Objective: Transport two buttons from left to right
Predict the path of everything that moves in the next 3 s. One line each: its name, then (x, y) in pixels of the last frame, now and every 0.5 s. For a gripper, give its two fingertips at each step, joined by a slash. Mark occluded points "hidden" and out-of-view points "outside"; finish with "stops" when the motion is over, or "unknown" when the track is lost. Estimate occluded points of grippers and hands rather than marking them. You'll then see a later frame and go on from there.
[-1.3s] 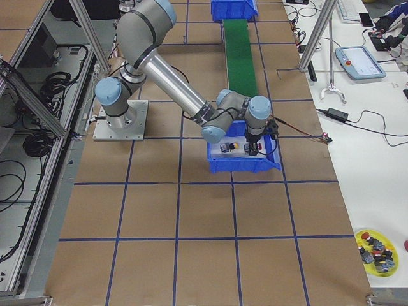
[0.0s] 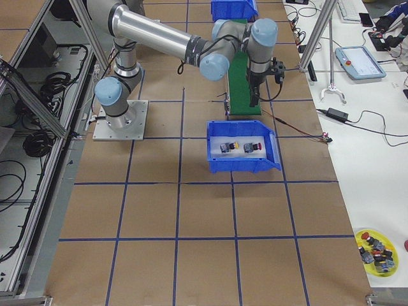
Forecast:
robot's right gripper: (251, 90)/(252, 107) (240, 49)/(243, 62) (223, 39)/(226, 51) (214, 40)/(216, 52) stops

